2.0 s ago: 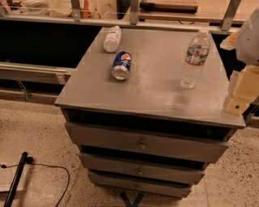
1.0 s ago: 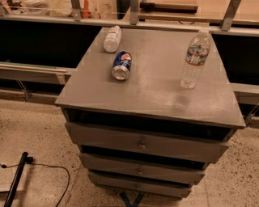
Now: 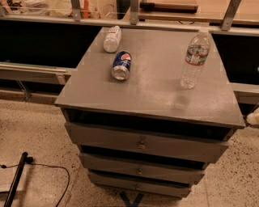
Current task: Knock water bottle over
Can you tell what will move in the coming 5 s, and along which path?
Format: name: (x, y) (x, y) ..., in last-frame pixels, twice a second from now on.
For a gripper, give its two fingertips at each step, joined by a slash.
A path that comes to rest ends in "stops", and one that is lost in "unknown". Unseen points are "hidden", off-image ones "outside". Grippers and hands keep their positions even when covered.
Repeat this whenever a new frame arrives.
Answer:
clear water bottle: (195, 60) (195, 60) (195, 60) (195, 60) (195, 60) (195, 59) (193, 59) (186, 57) (186, 48) (181, 54) (177, 60)
robot gripper: (257, 70)/(247, 119) (254, 68)/(244, 117) (239, 61)/(231, 108) (222, 53)/(216, 97) (207, 44)/(197, 84) (197, 46)/(185, 77) (189, 49)/(179, 72) (182, 50)/(177, 62) (182, 41)/(176, 53) (175, 46)/(172, 61) (168, 51)/(168, 69)

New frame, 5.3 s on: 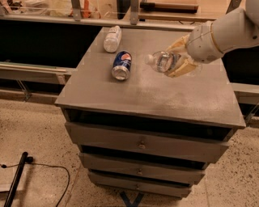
clear water bottle: (174, 63) (170, 68) (166, 72) (163, 76) (161, 76) (147, 76) (144, 76) (146, 79) (153, 85) (157, 88) (158, 89)
robot gripper: (164, 55)/(166, 75) (159, 60)/(162, 80) (153, 65)/(159, 85) (149, 70)/(156, 90) (146, 68)/(154, 90) (146, 56)/(159, 101) (146, 51)/(162, 107) (147, 49)/(165, 108) (151, 43)/(163, 102) (153, 38)/(161, 99) (155, 35)/(161, 97)

